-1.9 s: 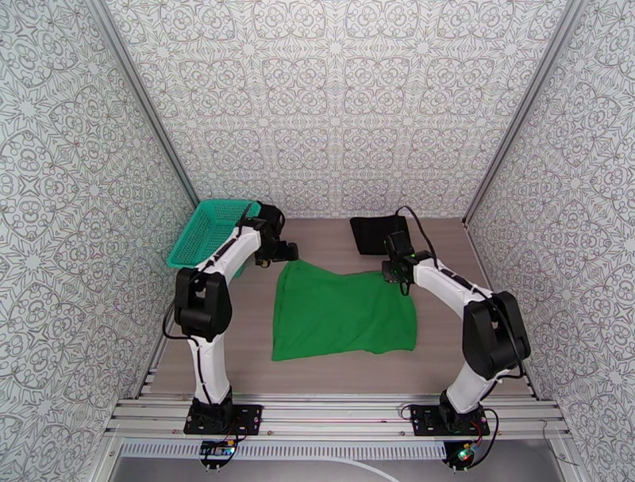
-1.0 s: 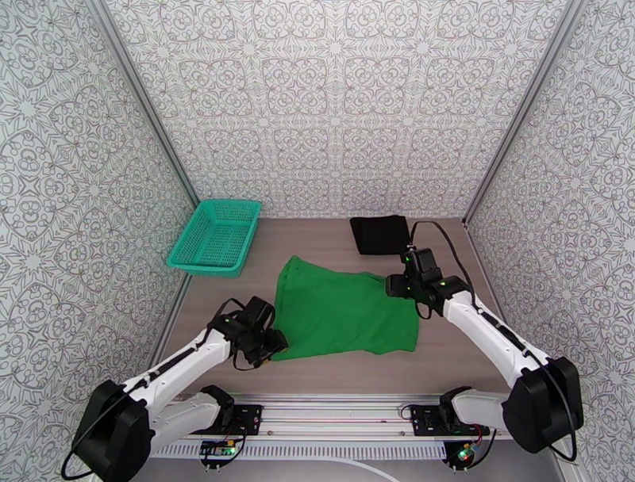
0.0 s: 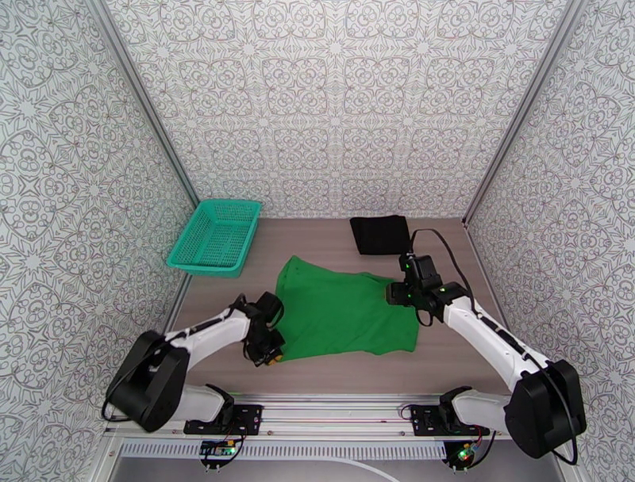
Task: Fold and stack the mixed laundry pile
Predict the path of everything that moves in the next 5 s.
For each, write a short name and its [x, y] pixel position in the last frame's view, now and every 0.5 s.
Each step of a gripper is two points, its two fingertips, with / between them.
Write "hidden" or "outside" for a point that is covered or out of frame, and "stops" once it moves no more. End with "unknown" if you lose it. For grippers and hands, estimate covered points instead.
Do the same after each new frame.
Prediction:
green shirt: [340, 311] [352, 301] [348, 297] [344, 293] [342, 292] [342, 291] [342, 290] [341, 288] [325, 277] [323, 278] [328, 267]
left gripper: [281, 358]/[273, 363] [295, 267]/[293, 269] [293, 256]/[291, 258] [291, 244]/[289, 246] [292, 241]/[290, 243] [292, 240]/[290, 242] [292, 240]/[290, 242] [291, 240]/[289, 242] [265, 237]/[263, 239] [235, 216]/[236, 222] [244, 229]/[246, 235]
right gripper: [388, 293]/[389, 303] [380, 321]/[382, 332] [371, 329]/[373, 339] [362, 336]/[365, 346] [360, 344]/[365, 353] [357, 344]/[364, 354] [355, 347]/[361, 354] [361, 348]/[365, 352] [375, 310]/[378, 314] [435, 250]/[435, 255] [429, 248]/[429, 252]

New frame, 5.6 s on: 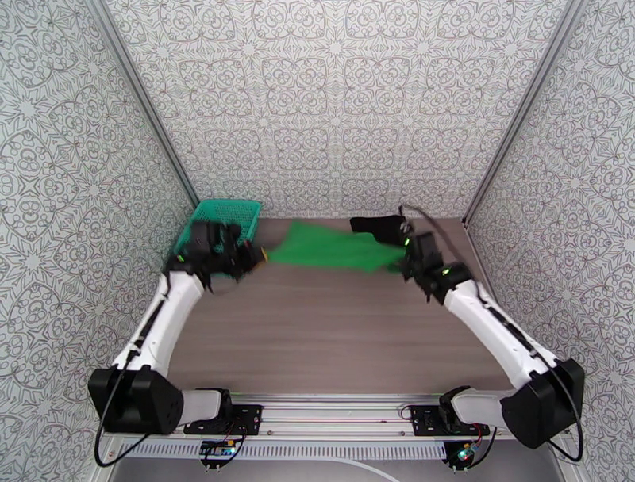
green shirt: [335, 249] [334, 268] [333, 287] [336, 296] [336, 299] [337, 299] [337, 299] [337, 299] [338, 303] [339, 307] [340, 312]
left gripper: [266, 255]/[267, 259] [267, 287]/[268, 290] [269, 318]/[269, 321] [267, 336]/[267, 339] [266, 337]/[266, 340] [265, 332]/[265, 335] [265, 329]/[265, 332] [264, 329]/[263, 332] [261, 329]/[260, 333] [259, 327]/[257, 331] [257, 325]/[254, 329]
right gripper: [403, 262]/[404, 266] [396, 290]/[398, 293] [390, 317]/[393, 320] [386, 331]/[389, 334] [383, 337]/[386, 340] [362, 350]/[366, 353] [349, 357]/[353, 360] [348, 361]/[352, 364] [348, 367]/[352, 370] [348, 371]/[352, 374] [347, 374]/[351, 377]

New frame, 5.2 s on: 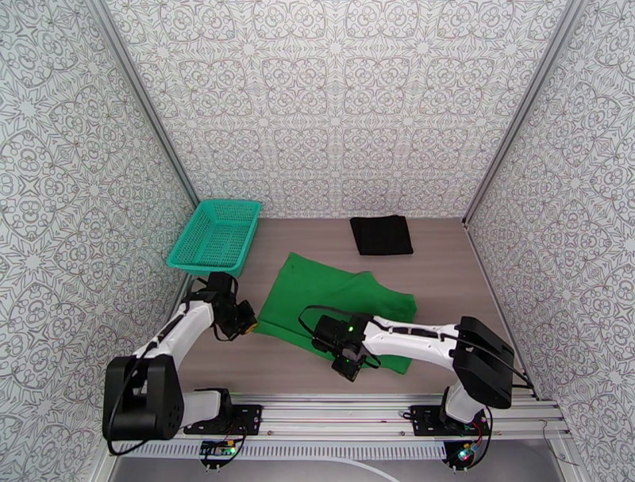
green shirt: [340, 314] [340, 314] [341, 314] [341, 314] [341, 313] [341, 313] [341, 313] [341, 313] [342, 314] [347, 310] [353, 306]
left gripper: [256, 324]/[253, 328] [260, 317]/[256, 321] [263, 312]/[258, 317] [265, 308]/[260, 313] [268, 304]/[261, 309] [277, 288]/[254, 301] [281, 295]/[265, 302] [284, 305]/[276, 308] [284, 313]/[276, 317] [288, 309]/[281, 315] [292, 284]/[285, 288]
right gripper: [347, 376]/[351, 379] [351, 365]/[355, 368] [352, 360]/[356, 363] [353, 357]/[356, 360] [353, 353]/[357, 356] [353, 349]/[358, 352] [357, 336]/[362, 342] [369, 318]/[373, 326] [392, 302]/[399, 307] [402, 290]/[411, 293] [404, 278]/[413, 281]

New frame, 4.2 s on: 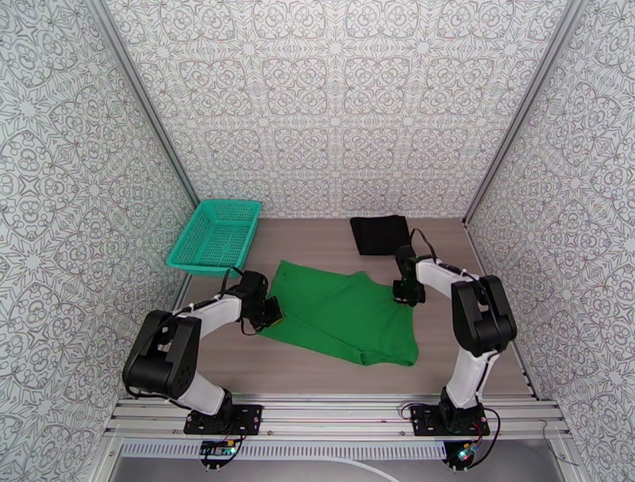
green shirt: [342, 314] [350, 307] [354, 306] stops
left gripper: [283, 317]/[276, 322] [291, 303]/[284, 309] [292, 271]/[286, 274] stops
right gripper: [397, 301]/[406, 303] [405, 284]/[414, 286] [404, 275]/[413, 277] [405, 272]/[410, 277] [406, 273]/[407, 281] [405, 276]/[406, 284] [391, 271]/[393, 279] [371, 259]/[373, 266] [363, 259]/[368, 265] [365, 265]/[368, 268] [365, 266]/[368, 268]

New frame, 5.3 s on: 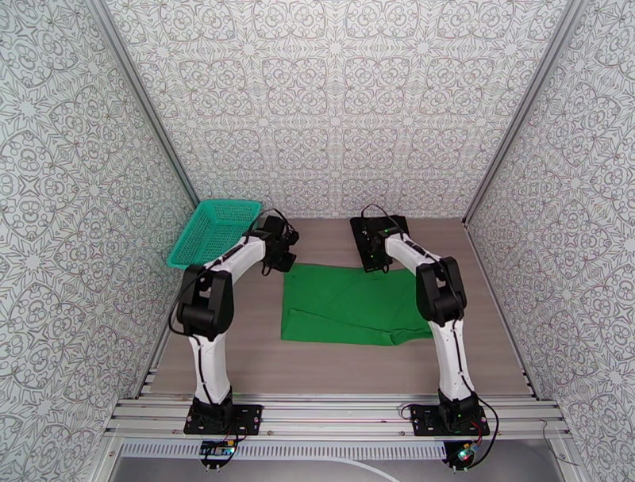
left gripper: [289, 272]/[286, 272] [290, 280]/[287, 280] [291, 289]/[288, 289] [292, 300]/[289, 300] [292, 308]/[289, 308] [296, 310]/[293, 310] [301, 310]/[297, 310] [303, 311]/[299, 311] [300, 303]/[295, 304] [298, 293]/[292, 296] [298, 298]/[292, 300]
right gripper: [366, 270]/[369, 272] [368, 277]/[371, 279] [370, 286]/[373, 288] [370, 295]/[373, 297] [371, 306]/[374, 308] [374, 306]/[377, 308] [370, 309]/[374, 311] [369, 309]/[373, 311] [368, 305]/[372, 311] [370, 304]/[374, 311] [381, 301]/[386, 305]

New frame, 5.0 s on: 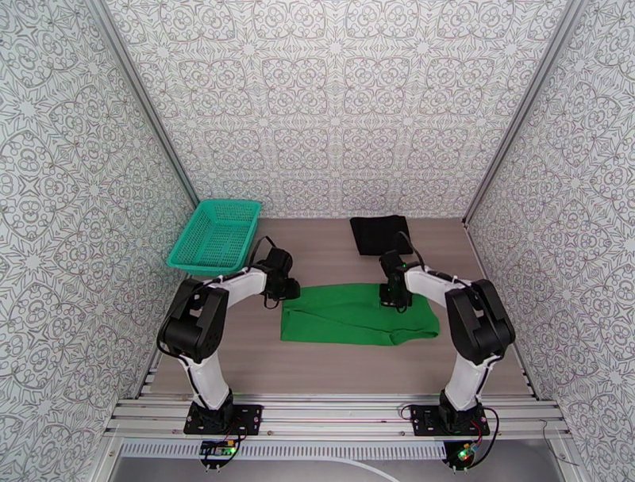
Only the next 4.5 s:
green shirt: [360, 313] [362, 312] [363, 310] [362, 310] [362, 310] [362, 310] [362, 311] [361, 311] [368, 304] [377, 301]
left gripper: [298, 298]/[292, 300] [302, 308]/[295, 310] [300, 311]/[294, 313] [293, 306]/[287, 309] [290, 308]/[284, 312] [289, 308]/[283, 312] [289, 306]/[283, 310] [288, 306]/[284, 309] [305, 295]/[301, 297] [343, 277]/[339, 279]
right gripper: [381, 301]/[386, 305] [391, 278]/[395, 281] [383, 276]/[387, 281] [347, 307]/[351, 315] [310, 339]/[316, 348] [286, 360]/[293, 369] [280, 365]/[287, 372] [283, 367]/[287, 371] [304, 355]/[308, 359] [344, 339]/[348, 342]

